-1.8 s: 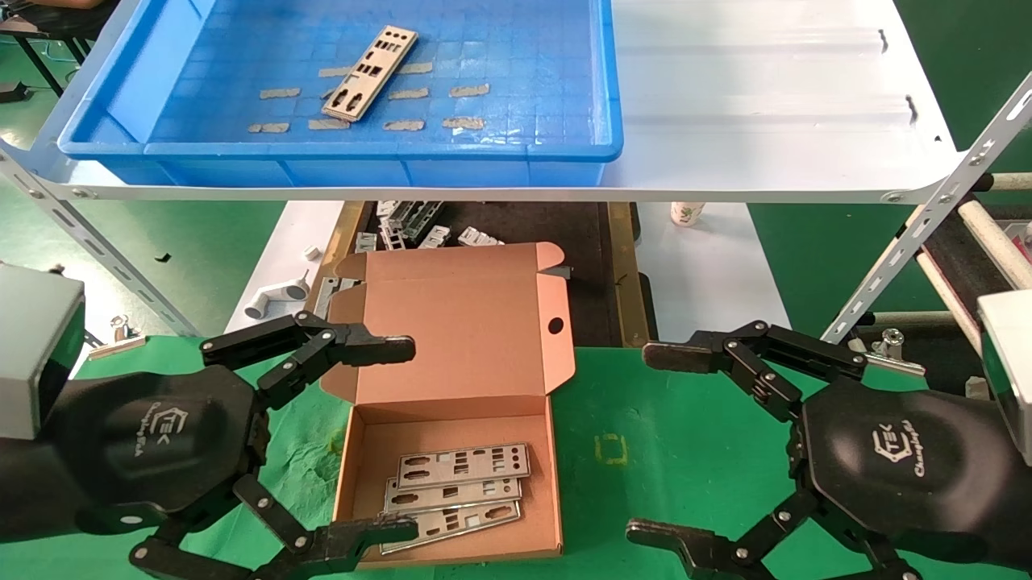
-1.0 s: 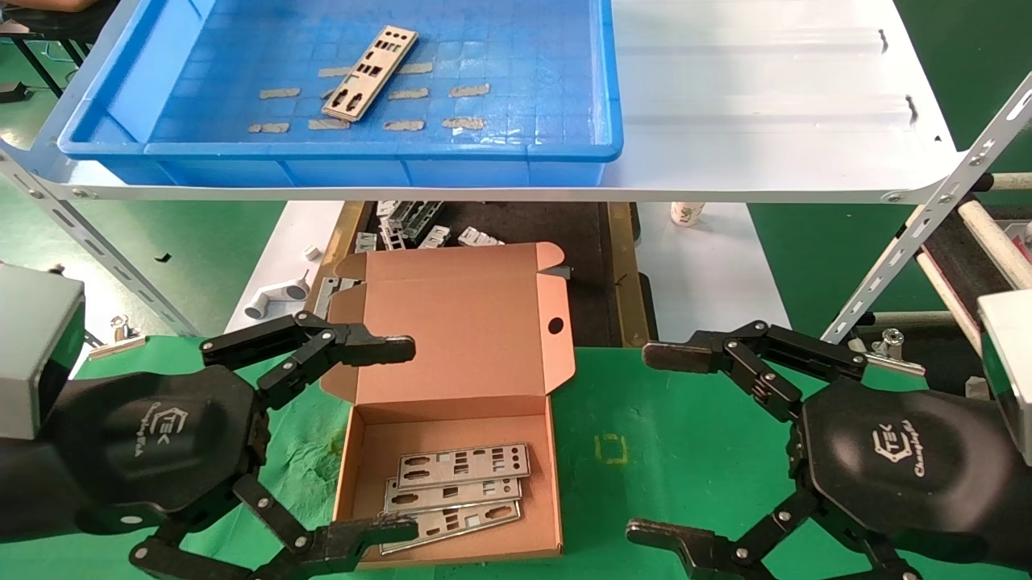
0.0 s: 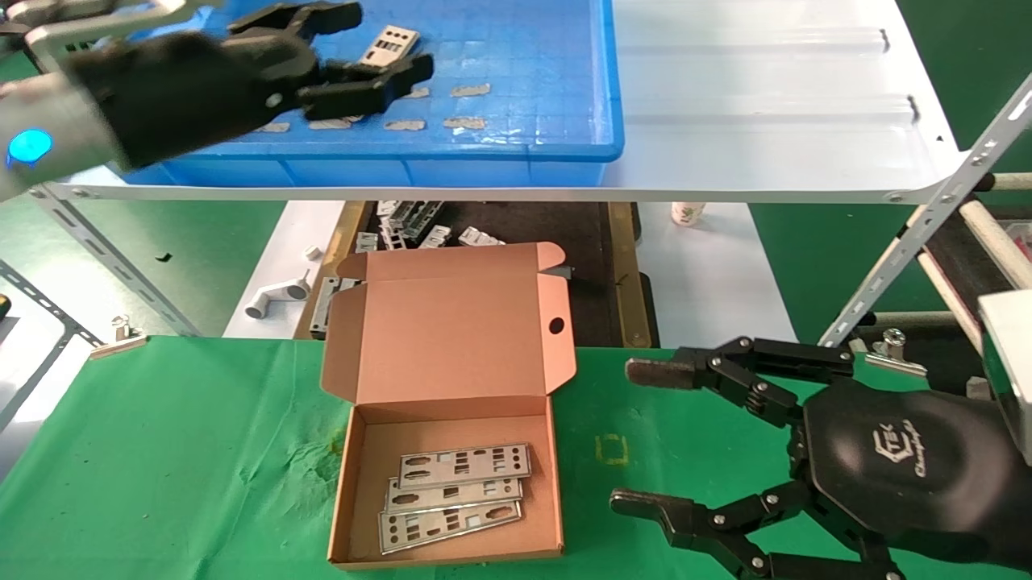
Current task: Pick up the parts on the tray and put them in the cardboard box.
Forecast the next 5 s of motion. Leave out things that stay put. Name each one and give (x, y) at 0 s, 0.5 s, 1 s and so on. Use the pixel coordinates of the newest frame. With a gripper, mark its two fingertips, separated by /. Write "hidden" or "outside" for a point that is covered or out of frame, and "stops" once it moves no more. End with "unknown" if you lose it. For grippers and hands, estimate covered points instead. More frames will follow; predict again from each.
left gripper: (361, 14)/(432, 66) (334, 32)/(403, 72) (326, 43)/(395, 79) (335, 53)/(402, 84) (344, 58)/(405, 85) (355, 60)/(397, 80) (366, 64)/(382, 72) (364, 55)/(375, 62) (374, 31)/(390, 40) (369, 30)/(409, 52) (362, 34)/(424, 70)
right gripper: (626, 371)/(611, 501) (611, 401)/(603, 458) (608, 420)/(606, 437) stops

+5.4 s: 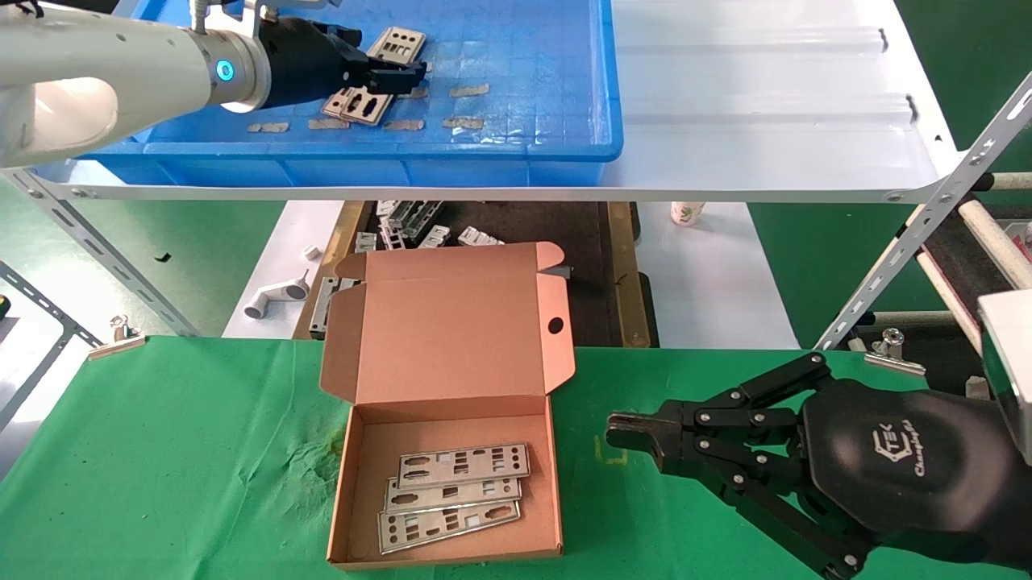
metal I/O shield plate: (384, 76) (378, 67) (373, 58) (365, 42) (353, 13) (409, 143) (455, 353) (460, 461) (462, 482) stops
left gripper: (363, 37)/(426, 72) (367, 31)/(420, 67) (370, 26)/(413, 61) (371, 18)/(410, 48) (366, 5)/(410, 23) (435, 126)/(435, 176) (489, 326)/(471, 388) (495, 436)/(488, 485) (493, 453)/(492, 503) (487, 428)/(494, 501) (483, 402)/(496, 504)

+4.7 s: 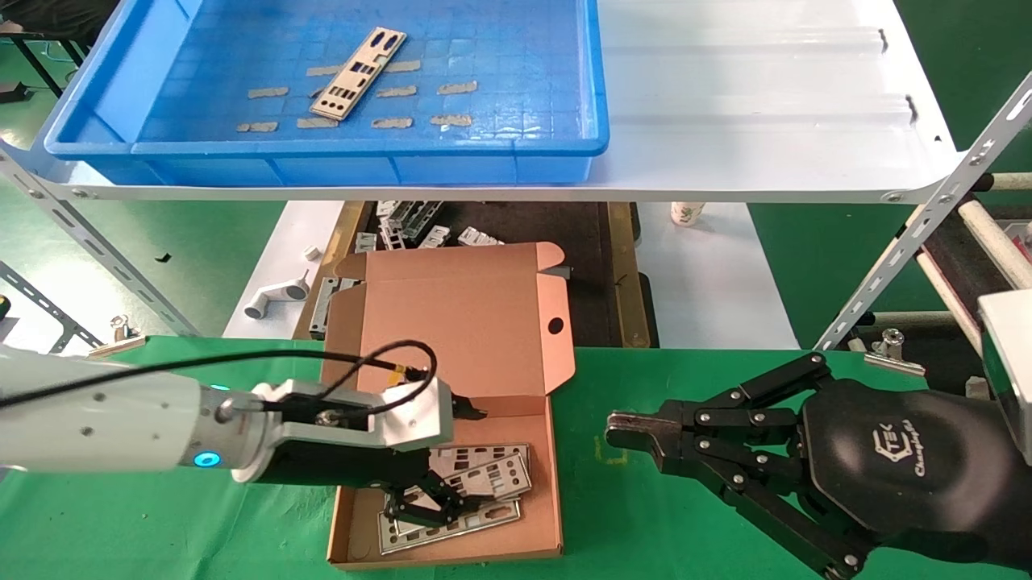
left gripper: (485, 414)/(495, 499) (482, 398)/(497, 508) (477, 394)/(494, 517) (464, 383)/(479, 521) (439, 366)/(447, 525) (413, 348)/(416, 529) stops
right gripper: (608, 420)/(606, 437) (609, 415)/(606, 442) (614, 395)/(605, 466) (627, 369)/(612, 503) (634, 362)/(619, 516) (642, 356)/(626, 528) stops

